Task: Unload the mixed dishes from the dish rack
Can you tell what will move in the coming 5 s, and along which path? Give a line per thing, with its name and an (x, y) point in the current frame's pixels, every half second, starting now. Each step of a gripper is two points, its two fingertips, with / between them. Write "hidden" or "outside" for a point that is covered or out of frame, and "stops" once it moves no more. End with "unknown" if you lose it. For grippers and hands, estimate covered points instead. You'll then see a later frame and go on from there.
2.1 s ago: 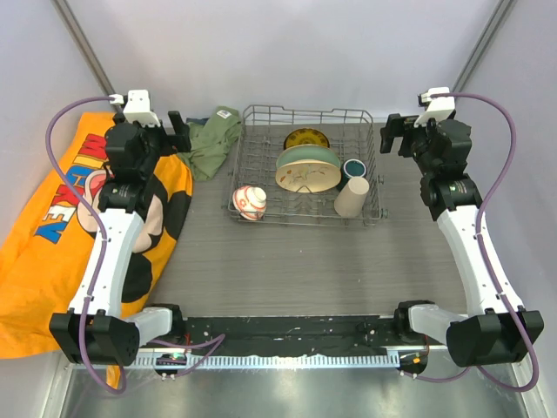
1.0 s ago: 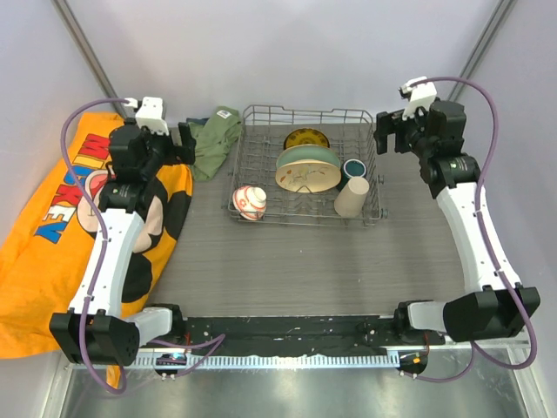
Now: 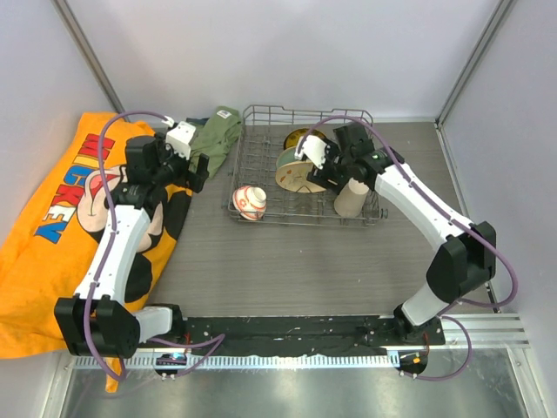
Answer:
cream plate with bird pattern: (308, 176) (308, 176) (308, 176) (308, 176) (308, 177) (307, 178) (310, 176) (309, 172) (311, 161) (320, 148) (369, 142)
robot's right gripper: (325, 184)/(333, 163) (322, 181)/(328, 160) (320, 175)/(325, 155) (319, 171)/(322, 157) (319, 167)/(321, 162) (319, 167)/(320, 162) (321, 167)/(322, 162) (320, 161)/(322, 156) (319, 155)/(321, 150) (340, 145)/(344, 141) (389, 152)/(395, 150)

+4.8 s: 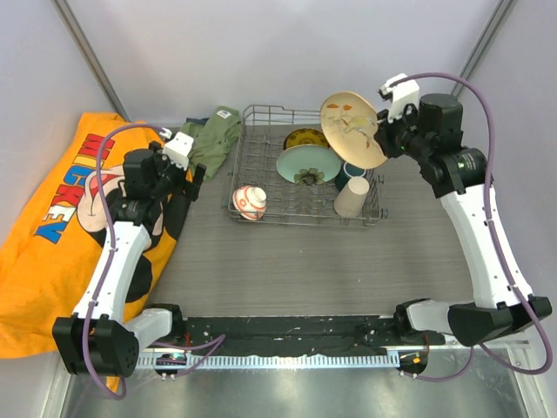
cream plate with bird pattern: (354, 130) (389, 156) (367, 168) (346, 178) (331, 188) (326, 197) (318, 209) (305, 225) (304, 238) (326, 254) (350, 254)
robot's left gripper: (173, 164)/(202, 179) (175, 168)/(204, 182) (215, 161)/(236, 180) (274, 160)/(290, 182) (303, 168)/(316, 191) (311, 187)/(313, 192) (302, 206)/(305, 210) (280, 223)/(283, 226) (272, 239)/(274, 241) (311, 252)/(313, 254) (335, 254)/(338, 255)
robot's right gripper: (376, 135)/(381, 132) (410, 167)/(416, 166) (389, 176)/(394, 175) (369, 181)/(373, 179) (353, 189)/(356, 187) (348, 191)/(351, 188) (342, 199)/(352, 187) (343, 202)/(356, 185) (344, 200)/(357, 185) (356, 181)/(375, 170) (376, 171)/(399, 164)

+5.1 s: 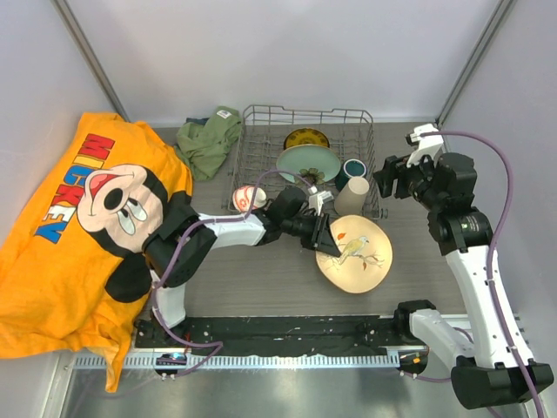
cream plate with bird pattern: (354, 254) (354, 264) (358, 266) (359, 269) stops
robot's left gripper: (337, 254)/(341, 255) (335, 266)/(339, 266) (342, 268)/(346, 268) (341, 269)/(346, 269) (337, 275)/(345, 277) (333, 271)/(344, 274) (328, 261)/(342, 267) (318, 248)/(334, 256) (315, 226)/(331, 239) (277, 189)/(300, 209) (243, 175)/(268, 191)
robot's right gripper: (375, 173)/(399, 167) (375, 178)/(397, 172) (375, 181)/(398, 174) (374, 183)/(396, 177) (374, 184)/(396, 177) (372, 184)/(394, 177) (372, 185)/(394, 177) (371, 187)/(395, 179) (362, 173)/(389, 161) (348, 153)/(371, 139) (333, 153)/(351, 137)

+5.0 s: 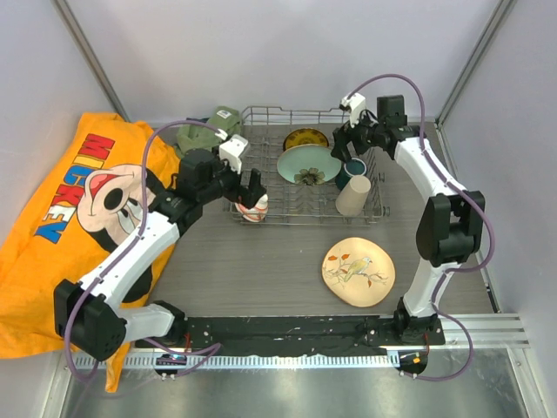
green plate with flower pattern: (309, 165) (309, 165) (309, 165) (308, 164) (306, 165) (312, 160) (310, 155) (307, 149) (301, 157) (298, 176) (297, 180)
robot's left gripper: (240, 173)/(265, 190) (225, 169)/(251, 182) (215, 166)/(241, 178) (209, 167)/(236, 176) (211, 166)/(237, 176) (213, 168)/(239, 177) (214, 169)/(240, 178) (223, 167)/(246, 178) (237, 144)/(256, 162) (268, 160)/(276, 183) (280, 179)/(283, 192)
robot's right gripper: (332, 154)/(348, 138) (320, 162)/(329, 148) (317, 162)/(322, 154) (318, 159)/(321, 154) (319, 160)/(321, 155) (325, 156)/(327, 152) (324, 150)/(327, 146) (320, 145)/(323, 142) (316, 153)/(318, 149) (313, 172)/(314, 167) (311, 176)/(313, 172)

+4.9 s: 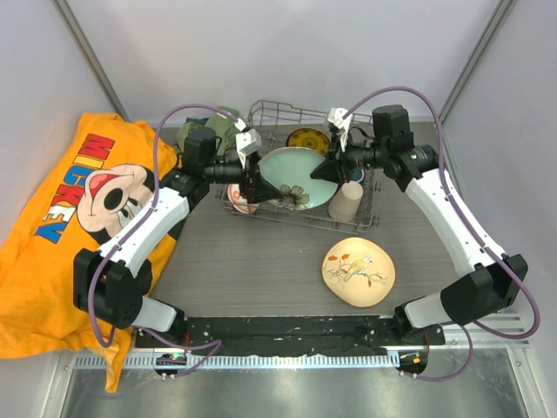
green plate with flower pattern: (298, 179) (295, 190) (294, 199) (304, 225) (320, 242) (337, 255) (353, 267) stops
robot's left gripper: (279, 177)/(283, 194) (279, 182)/(281, 186) (278, 192)/(280, 196) (285, 212)/(287, 213) (314, 252)/(316, 252) (332, 265)/(334, 265) (338, 263)/(340, 263) (341, 262)/(344, 262) stops
robot's right gripper: (311, 174)/(313, 169) (311, 184)/(313, 180) (313, 192)/(320, 171) (322, 180)/(337, 156) (333, 177)/(353, 154) (338, 185)/(358, 162) (339, 189)/(358, 166) (339, 193)/(358, 170) (340, 194)/(359, 171) stops

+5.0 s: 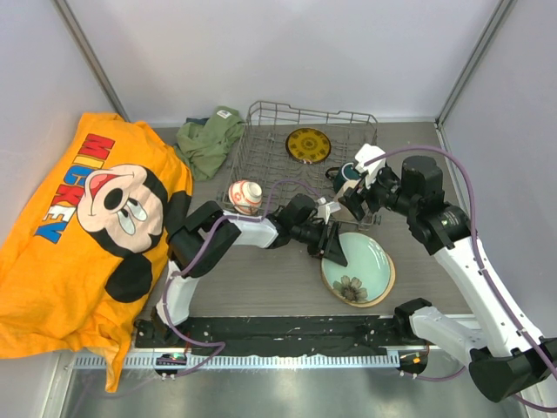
robot's left gripper: (339, 263)/(347, 264) (333, 260)/(344, 262) (327, 257)/(339, 262) (324, 254)/(337, 260) (323, 250)/(336, 259) (315, 246)/(330, 257) (319, 246)/(334, 259) (320, 243)/(335, 258) (319, 239)/(335, 254) (316, 230)/(333, 244) (294, 221)/(313, 240)
robot's right gripper: (340, 198)/(359, 175) (340, 200)/(358, 177) (339, 202)/(357, 179) (339, 203)/(357, 179) (338, 204)/(356, 180) (338, 208)/(355, 185) (338, 210)/(355, 188) (340, 201)/(360, 180) (333, 185)/(354, 168) (319, 167)/(339, 150) (296, 169)/(312, 152)

